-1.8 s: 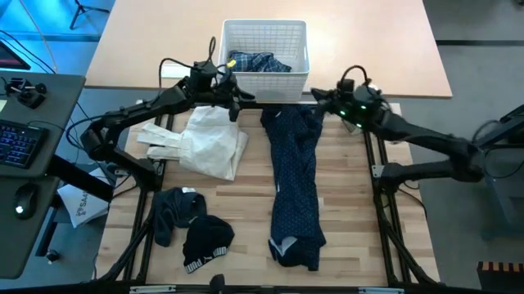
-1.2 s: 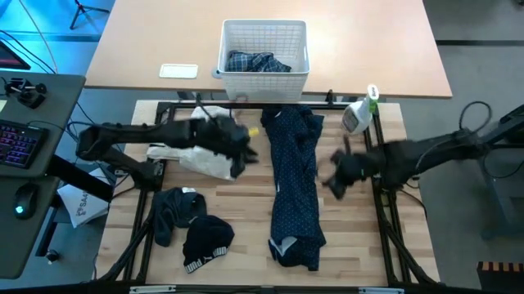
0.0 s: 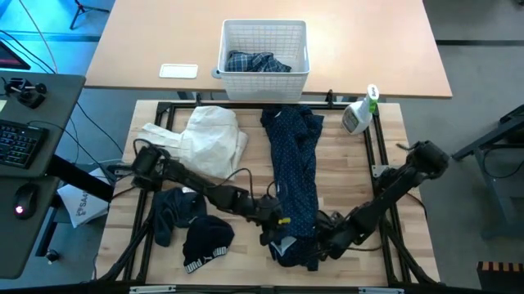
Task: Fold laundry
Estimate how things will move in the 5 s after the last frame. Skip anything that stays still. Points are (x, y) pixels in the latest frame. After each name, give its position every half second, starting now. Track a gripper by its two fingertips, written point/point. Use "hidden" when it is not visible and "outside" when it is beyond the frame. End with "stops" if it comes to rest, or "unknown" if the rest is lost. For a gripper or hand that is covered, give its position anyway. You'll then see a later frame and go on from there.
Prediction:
robot's left gripper: (283, 225)/(283, 230) (269, 231)/(269, 233) (272, 234)/(273, 242) (277, 234)/(278, 240) (284, 231)/(284, 237) (286, 239)/(286, 239) (285, 241)/(284, 243) (276, 197)/(277, 202) (288, 227)/(287, 231) (277, 220)/(276, 223) (295, 231)/(293, 237)
robot's right gripper: (315, 240)/(315, 240) (310, 224)/(310, 224) (310, 237)/(310, 237) (320, 265)/(320, 257) (312, 235)/(314, 228) (313, 237)/(315, 230) (315, 236)/(317, 229) (318, 237)/(320, 230) (318, 233)/(320, 226) stops

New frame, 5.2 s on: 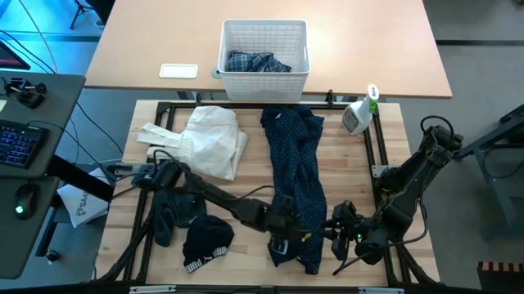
robot's left gripper: (296, 220)/(294, 228) (282, 223)/(282, 223) (292, 233)/(292, 233) (294, 223)/(294, 223) (283, 238)/(283, 240) (268, 231)/(268, 239) (261, 220)/(262, 227) (239, 209)/(242, 216) (234, 190)/(238, 196) (200, 134)/(205, 139) (216, 117)/(218, 120)
robot's right gripper: (318, 232)/(320, 226) (319, 232)/(321, 226) (313, 242)/(314, 234) (294, 227)/(298, 218) (309, 255)/(309, 254) (321, 276)/(319, 269) (305, 250)/(305, 244) (310, 255)/(310, 250) (302, 181)/(305, 177) (285, 134)/(291, 129) (282, 142)/(282, 142)

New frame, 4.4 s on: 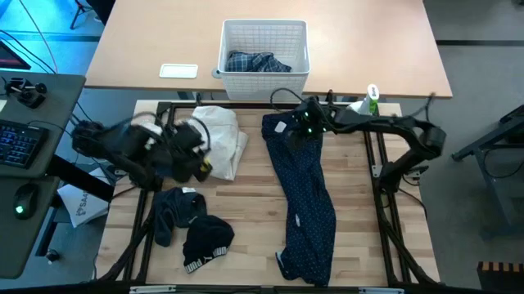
robot's left gripper: (206, 143)/(211, 149) (209, 119)/(211, 121) (228, 115)/(229, 116) (239, 116)/(240, 117) (240, 118)/(241, 120) (241, 119)/(242, 120) (238, 112)/(239, 114) (240, 117)/(241, 119) (247, 160)/(248, 162) (263, 234)/(263, 234) (300, 267)/(300, 267)
robot's right gripper: (284, 137)/(291, 132) (284, 143)/(287, 142) (278, 115)/(278, 114) (284, 112)/(288, 107) (296, 124)/(301, 121) (301, 112)/(301, 111) (306, 117)/(307, 116) (307, 116)/(314, 111) (306, 181)/(310, 175) (331, 244)/(337, 239) (314, 256)/(319, 251)

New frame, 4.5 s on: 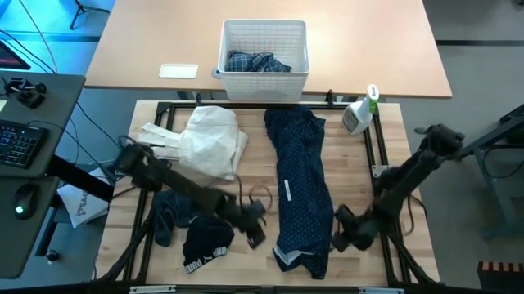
robot's left gripper: (263, 234)/(263, 234) (300, 267)/(300, 267) (282, 276)/(282, 276) (299, 260)/(297, 267) (299, 258)/(296, 263) (298, 255)/(298, 256) (305, 263)/(305, 263) (301, 256)/(301, 256) (285, 259)/(285, 259) (281, 245)/(281, 245) (283, 245)/(283, 247)
robot's right gripper: (331, 244)/(337, 239) (314, 256)/(319, 251) (321, 275)/(322, 265) (320, 271)/(322, 261) (320, 271)/(322, 261) (320, 270)/(322, 261) (321, 271)/(323, 261) (308, 272)/(309, 262) (306, 254)/(308, 248) (313, 267)/(313, 267) (325, 276)/(325, 276)

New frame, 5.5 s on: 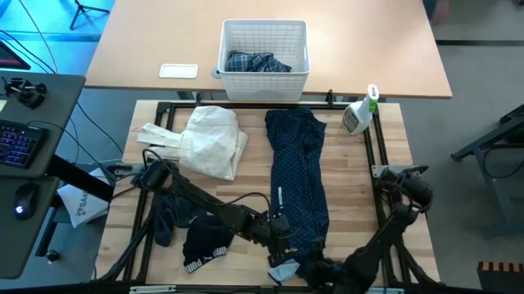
navy polka-dot pants: (298, 194) (298, 194) (298, 194) (298, 192) (298, 193) (297, 194) (297, 196) (297, 196) (299, 197) (300, 203) (300, 205)
robot's left gripper: (284, 243)/(285, 246) (284, 240)/(285, 243) (282, 221)/(283, 223) (288, 197)/(289, 199) (283, 213)/(283, 216) (242, 214)/(243, 217) (236, 216)/(237, 219) (233, 225)/(233, 229) (237, 218)/(238, 221) (252, 224)/(251, 228) (278, 253)/(275, 257)
robot's right gripper: (301, 268)/(300, 258) (309, 248)/(309, 247) (312, 257)/(312, 256) (311, 273)/(311, 273) (306, 269)/(306, 269) (287, 276)/(287, 276) outside/(296, 284) (279, 271)/(281, 258) (301, 257)/(301, 257) (310, 269)/(311, 262) (328, 286)/(328, 269)

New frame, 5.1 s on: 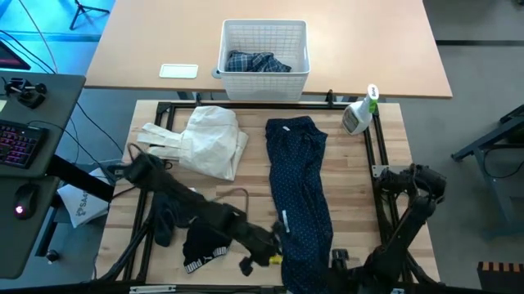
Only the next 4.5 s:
navy polka-dot pants: (300, 205) (298, 204) (296, 204) (289, 207) (288, 200) (290, 184) (292, 176) stops
robot's left gripper: (283, 259)/(279, 264) (298, 268)/(288, 276) (288, 269)/(288, 269) (282, 267)/(282, 268) (270, 219)/(270, 219) (275, 155)/(275, 155) (274, 139)/(275, 140) (269, 139)/(271, 144) (271, 179)/(270, 184) (261, 192)/(258, 197)
robot's right gripper: (329, 292)/(327, 275) (318, 275)/(312, 262) (302, 262)/(302, 261) (294, 270)/(294, 270) (302, 211)/(302, 211) (316, 161)/(316, 161) (317, 146)/(318, 145) (322, 138)/(329, 134) (310, 190)/(313, 183) (291, 212)/(295, 206)

